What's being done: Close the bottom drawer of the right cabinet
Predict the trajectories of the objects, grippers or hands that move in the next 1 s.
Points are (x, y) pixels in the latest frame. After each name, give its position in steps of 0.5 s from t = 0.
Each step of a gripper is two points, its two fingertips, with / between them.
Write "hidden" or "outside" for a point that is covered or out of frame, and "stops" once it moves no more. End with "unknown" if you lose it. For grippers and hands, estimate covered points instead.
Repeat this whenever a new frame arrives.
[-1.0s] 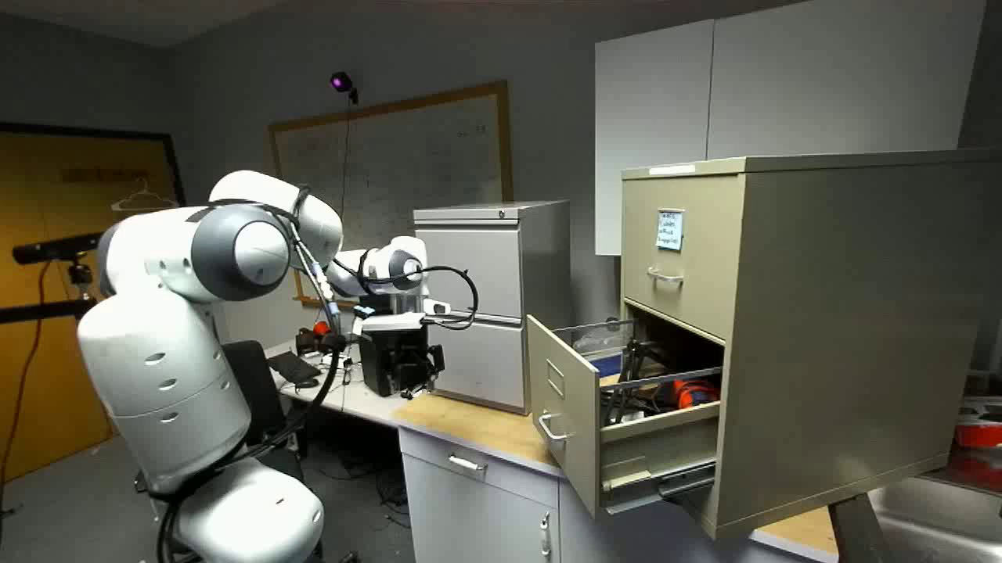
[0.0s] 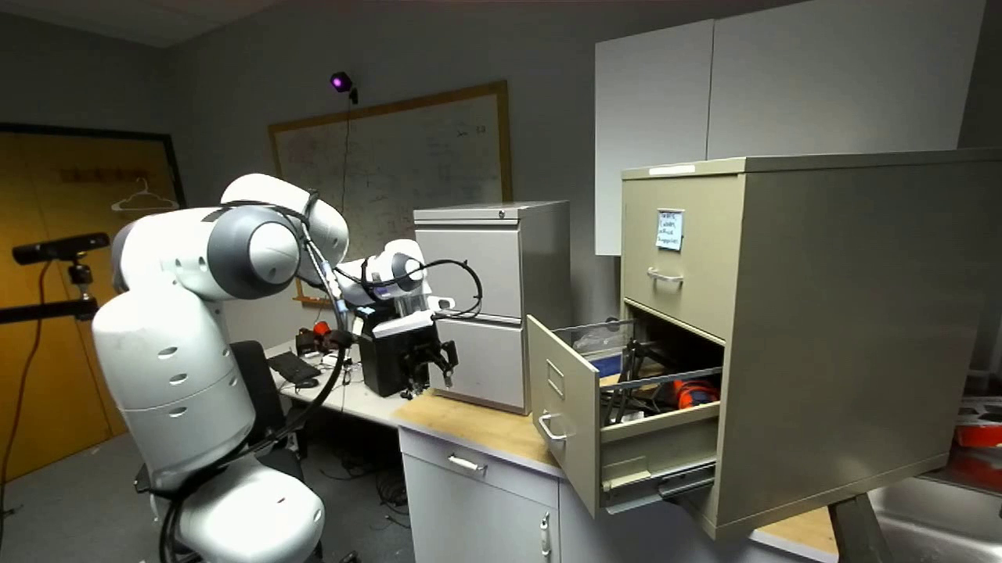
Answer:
black robot gripper: (427, 391)/(449, 383) (469, 390)/(476, 385) (521, 380)/(523, 377)

